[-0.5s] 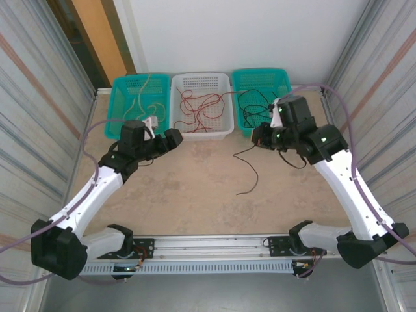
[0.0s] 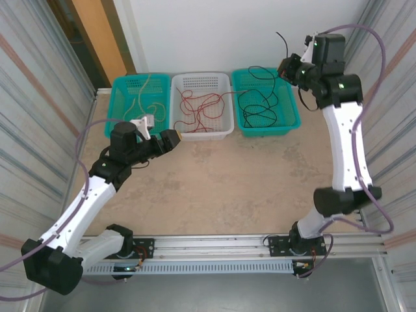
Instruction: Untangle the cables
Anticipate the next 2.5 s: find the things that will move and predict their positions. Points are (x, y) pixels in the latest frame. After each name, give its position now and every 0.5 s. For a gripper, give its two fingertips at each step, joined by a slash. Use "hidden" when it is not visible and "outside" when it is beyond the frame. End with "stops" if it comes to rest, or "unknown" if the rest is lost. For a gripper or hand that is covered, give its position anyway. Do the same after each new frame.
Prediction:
black cable: (270, 76) (261, 110) stops
robot's left gripper: (170, 142)/(181, 136) (169, 145)/(180, 140) (162, 134)/(178, 132) (134, 141)/(159, 139) (124, 150)/(147, 151) (128, 145)/(149, 147)
robot's right gripper: (282, 68)/(282, 68) (270, 82)/(280, 89) (268, 109)/(285, 115) (285, 159)/(307, 169) (293, 164)/(316, 171) (280, 148)/(301, 150)

